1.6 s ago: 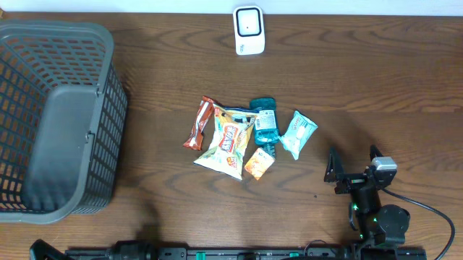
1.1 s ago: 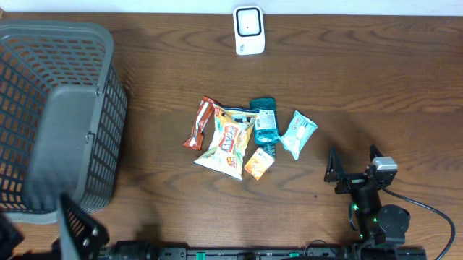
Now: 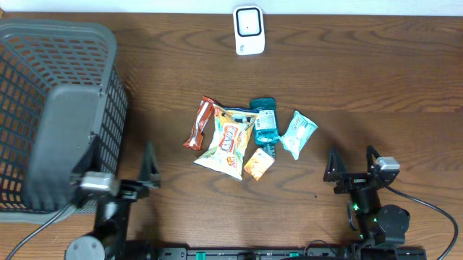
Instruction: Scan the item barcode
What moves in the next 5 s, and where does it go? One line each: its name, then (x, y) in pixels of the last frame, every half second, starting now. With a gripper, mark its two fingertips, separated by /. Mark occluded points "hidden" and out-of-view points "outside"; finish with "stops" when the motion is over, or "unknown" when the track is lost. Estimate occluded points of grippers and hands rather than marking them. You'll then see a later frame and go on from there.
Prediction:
robot's left gripper: (105, 136)/(152, 142) (134, 133)/(174, 147) (96, 140)/(136, 130) (100, 122)/(144, 120) (134, 122)/(174, 135) (147, 137)/(182, 149) stops
robot's right gripper: (333, 147)/(367, 147) (328, 149)/(360, 147) (306, 161)/(333, 152) (303, 156)/(330, 145) (280, 179)/(296, 156) (265, 176)/(284, 157) (251, 164)/(280, 145) (236, 186)/(259, 164) (241, 182)/(260, 164) (255, 167)/(258, 164) (261, 161)/(262, 161)

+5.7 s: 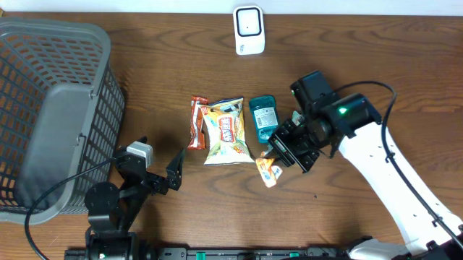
small orange packet: (268, 171) (273, 177) (278, 184) (285, 186) (292, 186) (290, 183) (284, 149) (287, 72) (271, 51) (256, 30) (247, 17)
robot's left gripper: (147, 138)/(182, 149) (147, 138)/(182, 149) (148, 140)/(183, 151) (127, 114)/(173, 132) (145, 122)/(187, 150) (155, 144)/(195, 176) (165, 148)/(198, 174) (169, 159)/(200, 182) stops
robot's right gripper: (268, 159)/(268, 160) (269, 176)/(269, 176) (276, 174)/(276, 174) (280, 176)/(280, 176) (291, 176)/(291, 176) (290, 173)/(290, 173) (288, 139)/(288, 139) (288, 65)/(288, 65) (249, 22)/(249, 22) (241, 20)/(241, 20) (255, 24)/(255, 23)

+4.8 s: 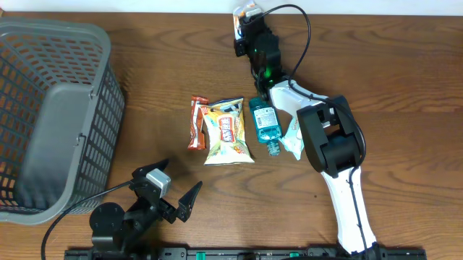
small orange packet: (247, 17) hidden hidden (461, 123) (461, 123) hidden (461, 123) stops
robot's right gripper: (245, 18)/(245, 18) (317, 2)/(317, 2) (462, 75)/(462, 75) outside (410, 18)/(439, 34) (292, 88)/(316, 97) (288, 114)/(306, 122) (289, 122)/(303, 128) (290, 126)/(304, 132) (289, 126)/(306, 132) (295, 136)/(306, 140)

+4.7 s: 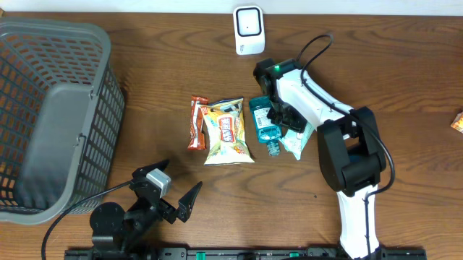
mint green wipes packet: (298, 134) (299, 137) (294, 126) (288, 114) (272, 106) (260, 151) (273, 132) (279, 103) (256, 39) (247, 7) hidden
robot's right gripper: (290, 125)/(303, 130) (300, 137)/(300, 137) (287, 116)/(287, 116) (283, 113)/(283, 113) (267, 106)/(268, 106) (255, 152)/(255, 152) (266, 150)/(266, 150) (276, 106)/(276, 106) (254, 44)/(254, 44) (244, 7)/(245, 6) (250, 14)/(250, 14)

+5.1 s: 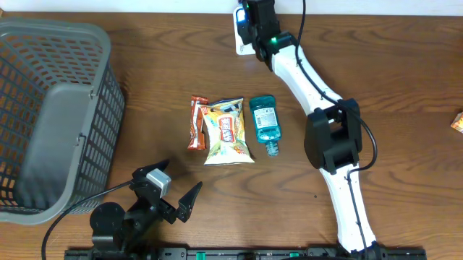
mint green wipes packet: hidden (422, 6) (442, 80) (446, 96) stops
teal mouthwash bottle: (266, 123) (266, 123) (266, 123) (266, 123) (266, 123) (266, 123) (266, 123) (266, 122) (272, 130) (279, 145) (279, 154)
robot's right gripper: (254, 15)/(255, 15) (379, 22)/(379, 22) outside (441, 36)/outside (323, 56)/(355, 70) (255, 130)/(282, 130) (258, 144)/(283, 141) (269, 146)/(277, 145) (277, 155)/(284, 154) (285, 158)/(292, 157) (285, 158)/(292, 157)

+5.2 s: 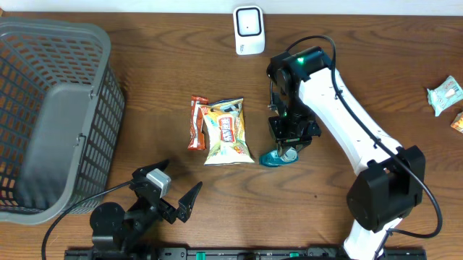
teal mouthwash bottle: (279, 157) (280, 159) (281, 159) (281, 159) (281, 159) (281, 159) (281, 159) (281, 159) (281, 159) (279, 162) (267, 162)
robot's right gripper: (283, 154)/(290, 153) (275, 149)/(290, 147) (266, 139)/(293, 135) (277, 100)/(319, 106) (353, 127)/(382, 166) (304, 120)/(317, 155) (278, 135)/(296, 162) (278, 141)/(297, 166) (282, 146)/(295, 163) (286, 148)/(292, 156) (277, 135)/(278, 135)

